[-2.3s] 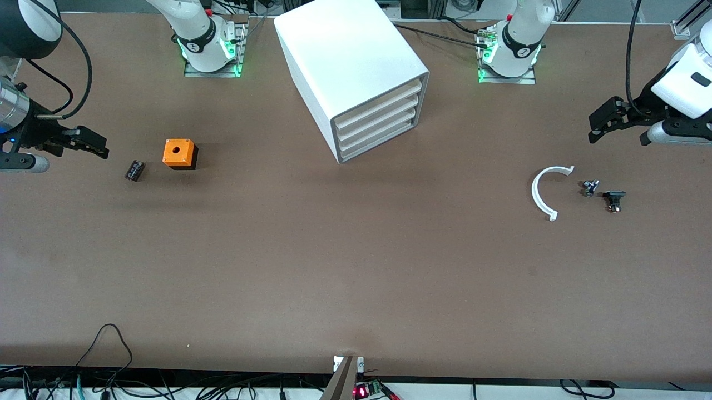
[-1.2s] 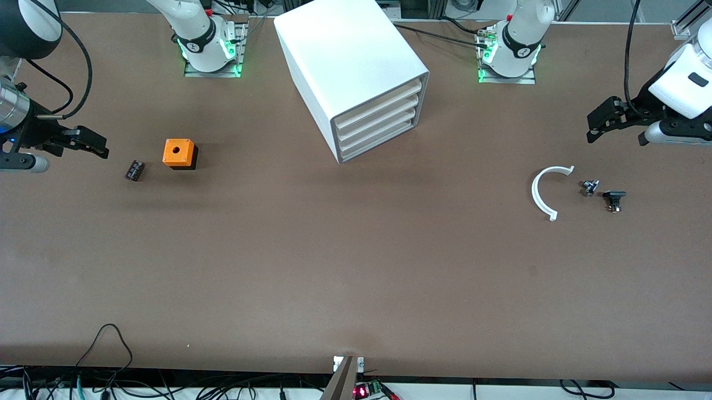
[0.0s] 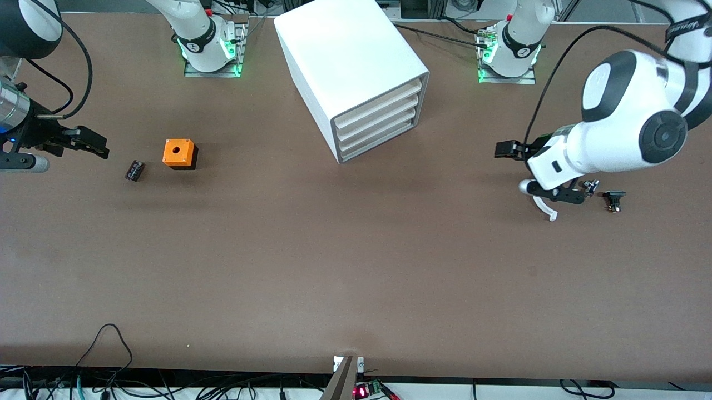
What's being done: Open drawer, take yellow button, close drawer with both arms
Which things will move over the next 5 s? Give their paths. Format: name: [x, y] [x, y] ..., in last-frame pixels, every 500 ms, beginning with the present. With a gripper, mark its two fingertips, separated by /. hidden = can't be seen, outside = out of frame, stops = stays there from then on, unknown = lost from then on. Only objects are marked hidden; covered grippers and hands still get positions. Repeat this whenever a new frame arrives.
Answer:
white drawer: [367, 71] [367, 71] [367, 71] [367, 71] [371, 80] [389, 117] [398, 134] stops
yellow push button: hidden hidden hidden hidden hidden [389, 133] [398, 150] stops
robot's left gripper: [496, 153]/[528, 161] [437, 129]/[458, 135] [402, 101]/[416, 111] [390, 90]/[402, 98] [392, 93]/[395, 95] [420, 136]/[423, 137] [429, 158]/[435, 161] [451, 183]/[471, 193] [506, 213]/[532, 223] [561, 180]/[595, 196] [591, 158]/[635, 168]
robot's right gripper: [63, 153]/[105, 155] [61, 156]/[103, 158] [61, 157]/[103, 159] [60, 156]/[102, 158] [59, 156]/[101, 158] [61, 154]/[103, 156] [68, 157]/[110, 158] [150, 170]/[189, 162] [263, 169]/[294, 143] [337, 182]/[350, 147] [377, 164]/[380, 130]

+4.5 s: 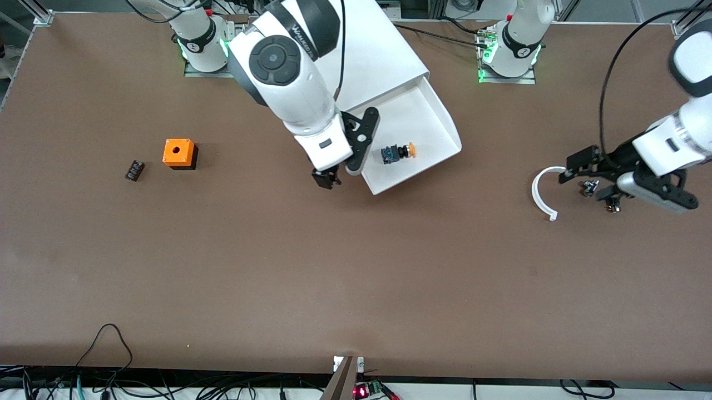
yellow push button: [398, 152] [398, 152] [398, 152] [398, 152] [398, 152] [400, 152] [401, 150] [379, 165] [326, 202] hidden hidden
robot's left gripper: [562, 180]/[596, 195] [592, 158]/[635, 168] [600, 150]/[645, 150] [594, 157]/[637, 155] [585, 156]/[628, 155] [593, 149]/[638, 147] [592, 149]/[636, 147] [588, 149]/[633, 147] [556, 169]/[599, 168] [479, 191]/[512, 179] [441, 191]/[468, 175]
robot's right gripper: [338, 182]/[351, 147] [377, 164]/[380, 129] [380, 169]/[380, 136] [385, 167]/[385, 135] [389, 166]/[388, 135] [389, 162]/[389, 144] [393, 158]/[392, 144] [378, 163]/[385, 151] [271, 210]/[288, 204] [198, 213]/[214, 212] [173, 211]/[187, 209]

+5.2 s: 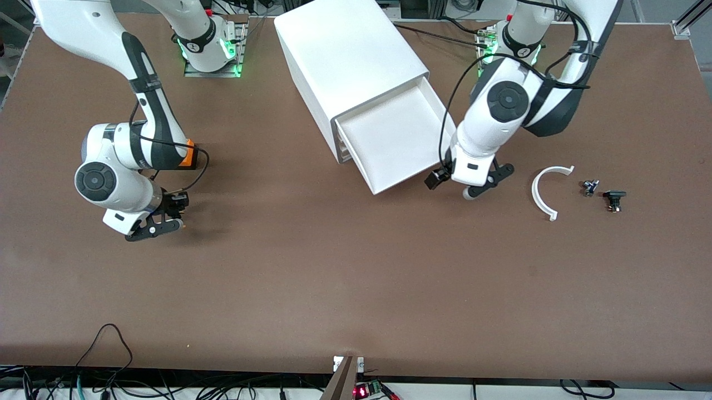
white drawer: [398, 134] [388, 116] [374, 90] [371, 81] stops
robot's left gripper: [432, 186]/[458, 170] [404, 163]/[431, 148] [382, 137]/[410, 127] [375, 128]/[403, 117] [375, 127]/[403, 115] [438, 182]/[458, 160] [506, 178]/[532, 158] [555, 159]/[593, 148] [569, 148]/[613, 148] [577, 142]/[623, 143] [596, 143]/[643, 143]
robot's right gripper: [167, 210]/[180, 206] [156, 204]/[168, 199] [153, 206]/[170, 197] [158, 211]/[189, 203] [145, 200]/[183, 202] [85, 192]/[130, 198] [51, 163]/[97, 172] [63, 166]/[106, 170] [49, 162]/[94, 163] [51, 156]/[95, 160] [34, 155]/[80, 158]

